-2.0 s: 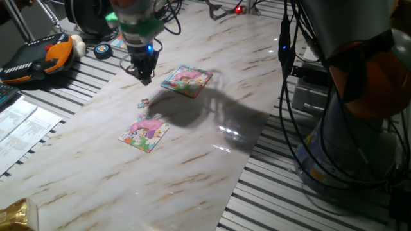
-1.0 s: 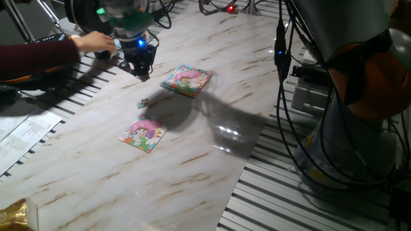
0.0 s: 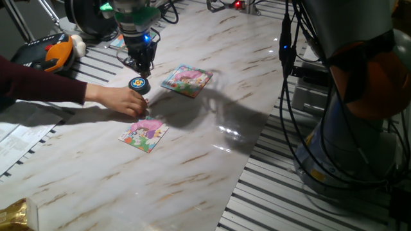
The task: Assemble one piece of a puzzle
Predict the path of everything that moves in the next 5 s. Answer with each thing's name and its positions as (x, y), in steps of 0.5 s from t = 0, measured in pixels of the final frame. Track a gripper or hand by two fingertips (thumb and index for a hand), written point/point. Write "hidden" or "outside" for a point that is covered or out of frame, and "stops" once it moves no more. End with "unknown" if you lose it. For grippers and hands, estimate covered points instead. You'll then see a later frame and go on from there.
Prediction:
small colorful puzzle piece: (143, 103) hidden hidden hidden hidden (145, 83) stops
human hand: (139, 109)/(146, 105) (137, 103)/(143, 98) (134, 97)/(139, 91) (135, 95)/(140, 89) (137, 92)/(143, 88) (139, 89)/(146, 87) (140, 88)/(148, 85) (140, 88)/(148, 84) (132, 91)/(140, 88) (116, 95)/(126, 89) outside

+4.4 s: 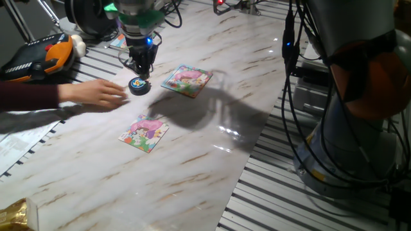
human hand: (116, 95)/(126, 89) outside outside outside outside outside outside outside outside outside (86, 90)/(99, 83)
gripper: (145, 78)/(145, 78) (146, 77)/(146, 77) (148, 75)/(148, 75) (155, 73)/(155, 73) (152, 77)/(158, 71) (146, 82)/(158, 72) (145, 84)/(156, 73) (144, 85)/(155, 75) (145, 84)/(155, 74) (148, 82)/(158, 72) (147, 79)/(160, 69)

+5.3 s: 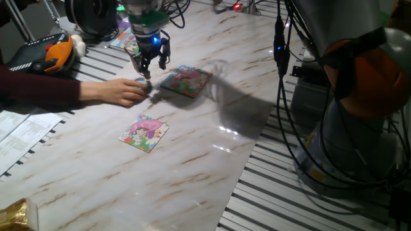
black round puck with blue label: (142, 87) (146, 93) stops
small colorful puzzle piece: (147, 79) (150, 85) stops
human hand: (138, 91)/(147, 85) (120, 97)/(131, 90) outside outside outside outside outside outside outside outside outside
gripper: (148, 78)/(162, 69) (149, 76)/(163, 67) (140, 79)/(155, 69) (136, 83)/(149, 71) (139, 87)/(149, 74) (145, 88)/(152, 76) (146, 91)/(154, 79) (147, 93)/(155, 81) stops

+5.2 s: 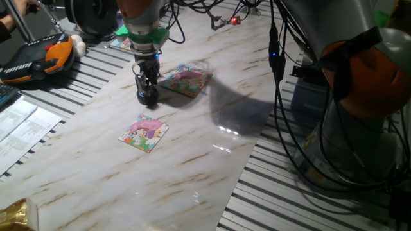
small colorful puzzle piece: (151, 87) (151, 87) (151, 87) (149, 86) (144, 86) (141, 93) (141, 100) (141, 107) (142, 114) (142, 118) (143, 120)
gripper: (147, 96)/(155, 85) (147, 96)/(155, 85) (148, 95)/(154, 86) (147, 93)/(153, 84) (143, 90)/(149, 81) (138, 95)/(146, 85) (138, 101)/(146, 91) (138, 109)/(146, 98) (138, 117)/(146, 106) (137, 122)/(146, 110) (138, 129)/(146, 118)

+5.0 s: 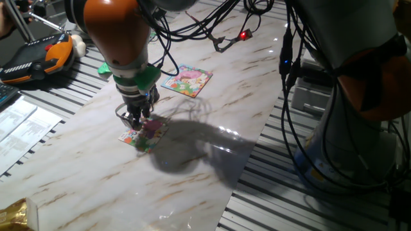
small colorful puzzle piece: (143, 120) (143, 119) (144, 118) (145, 117) (145, 117) hidden (145, 112) (148, 101) (151, 91) stops
human hand: outside outside outside outside (66, 114)/(78, 107) (125, 118)/(136, 116) (137, 117)/(144, 113) (141, 106)/(147, 102) (145, 95)/(152, 92) stops
gripper: (138, 129)/(146, 118) (138, 128)/(146, 118) (138, 125)/(146, 115) (139, 119)/(146, 109) (141, 99)/(149, 89) (141, 88)/(151, 80) (148, 82)/(158, 74) stops

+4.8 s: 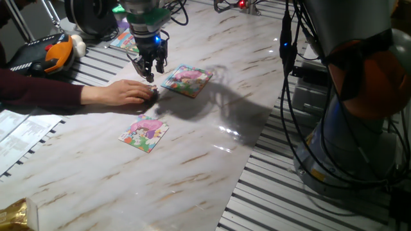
gripper: (151, 81)/(160, 73) (148, 81)/(159, 72) (147, 84)/(159, 70) (145, 88)/(158, 75) (149, 92)/(161, 79) (147, 93)/(160, 80) (145, 94)/(158, 81) (145, 95)/(158, 83) stops

